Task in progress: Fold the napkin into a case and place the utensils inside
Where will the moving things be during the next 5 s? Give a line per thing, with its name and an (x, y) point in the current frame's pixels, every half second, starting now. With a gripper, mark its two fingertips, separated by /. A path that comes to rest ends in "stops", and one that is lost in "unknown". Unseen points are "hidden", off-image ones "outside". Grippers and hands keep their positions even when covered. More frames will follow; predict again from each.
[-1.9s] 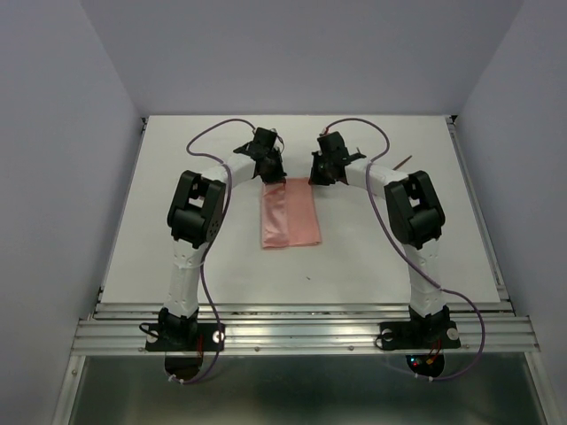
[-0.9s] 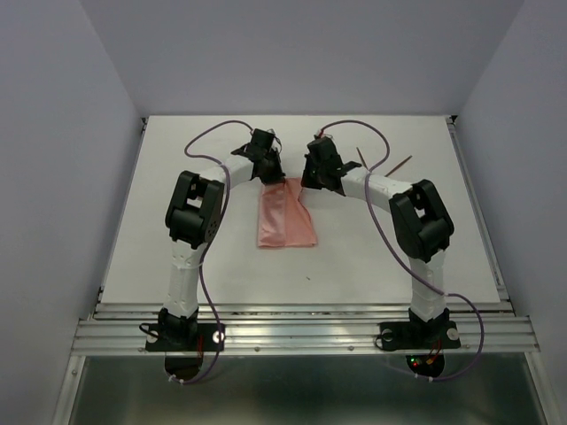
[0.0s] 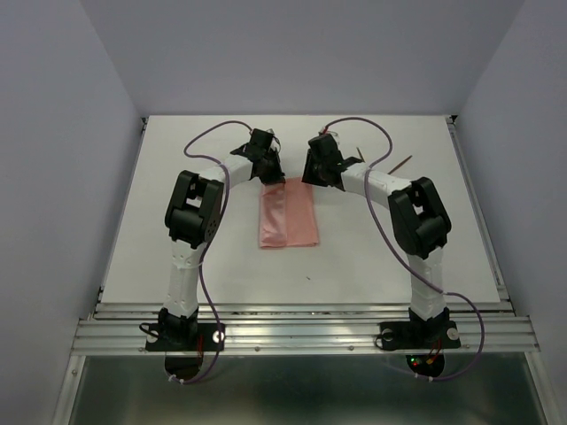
robot's left gripper: (283, 181)/(283, 181) (283, 181)/(283, 181) (283, 181)/(283, 181) (283, 181)/(283, 181) (283, 181)/(283, 181) (284, 182)/(284, 182) (284, 182)/(284, 182) (276, 180)/(276, 180) (272, 179)/(272, 179) (275, 174)/(278, 173) (273, 174)/(273, 174)
robot's right gripper: (305, 177)/(313, 179) (309, 182)/(317, 183) (310, 182)/(310, 182) (307, 182)/(307, 182) (296, 181)/(296, 181) (286, 183)/(286, 183) (282, 189)/(282, 189) (279, 190)/(279, 190) (280, 191)/(280, 191) (284, 191)/(284, 191) (287, 191)/(287, 191)

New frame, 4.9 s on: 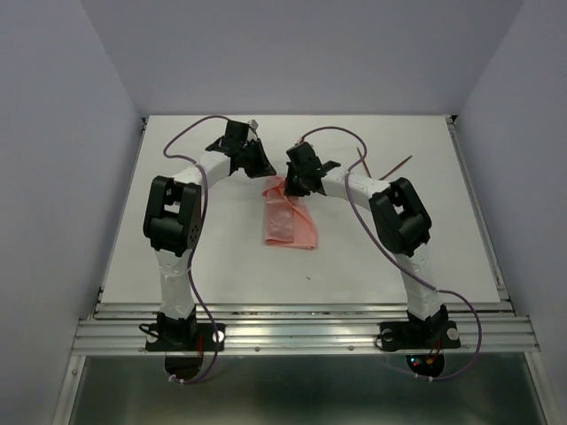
robot's left gripper: (275, 173)/(275, 173) (276, 178)/(276, 178) (290, 184)/(290, 184) (286, 176)/(286, 176) (267, 200)/(267, 200) (270, 204)/(270, 204) (276, 176)/(276, 176) (275, 185)/(275, 185) (277, 183)/(277, 183) stops
robot's right gripper: (287, 192)/(287, 192) (289, 189)/(289, 189) (291, 185)/(291, 185) (294, 185)/(294, 185) (291, 180)/(291, 180) (287, 181)/(287, 181) (286, 181)/(286, 181) (285, 181)/(285, 181) (284, 181)/(284, 181) (278, 181)/(278, 181) (279, 184)/(279, 184)

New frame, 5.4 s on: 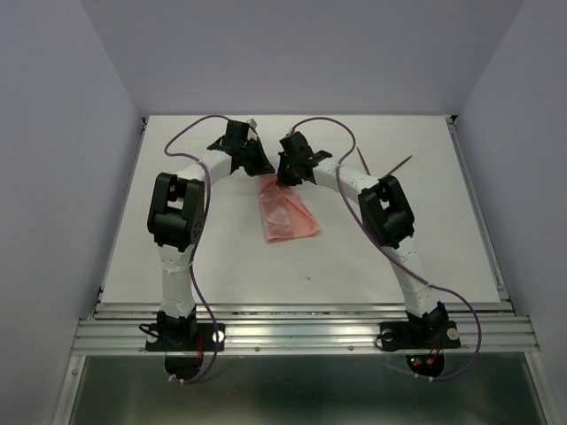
pink napkin: (286, 209) (293, 226) (294, 228) (297, 232) (291, 232) (289, 235) (288, 237) (290, 239) (293, 242) (296, 243) (298, 243)
robot's left gripper: (274, 171)/(274, 171) (254, 168)/(254, 168) (254, 198)/(254, 198) (258, 203)/(258, 203) (259, 203)/(259, 203) (260, 203)/(260, 203) (260, 203)/(260, 203) (252, 197)/(257, 195) (260, 215)/(268, 215) (270, 218)/(275, 219) (271, 221)/(275, 221)
robot's right gripper: (277, 185)/(277, 185) (279, 202)/(279, 202) (276, 205)/(276, 205) (277, 208)/(277, 208) (270, 202)/(270, 202) (262, 199)/(262, 199) (266, 208)/(266, 208) (265, 212)/(265, 212) (268, 213)/(268, 213) (269, 211)/(269, 211) (272, 212)/(272, 212)

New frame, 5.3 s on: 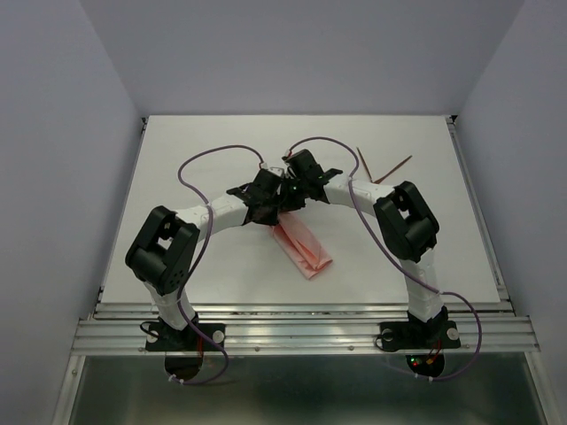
robot's right gripper: (272, 212)/(272, 212) (273, 213)/(273, 213) (272, 207)/(272, 207) (273, 205)/(273, 205) (273, 207)/(273, 207) (273, 207)/(273, 207) (276, 212)/(276, 212) (279, 215)/(279, 215) (281, 216)/(281, 216) (284, 218)/(284, 218) (279, 220)/(279, 220)

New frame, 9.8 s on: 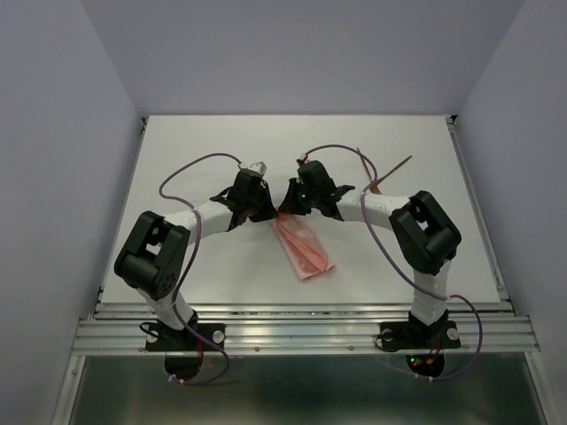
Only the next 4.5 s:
robot's right gripper: (278, 211)/(278, 211) (278, 212)/(278, 212) (275, 214)/(275, 214) (273, 212)/(273, 212) (276, 212)/(276, 212) (290, 213)/(290, 213) (282, 218)/(282, 218) (274, 219)/(274, 219) (271, 218)/(271, 218) (271, 215)/(271, 215)

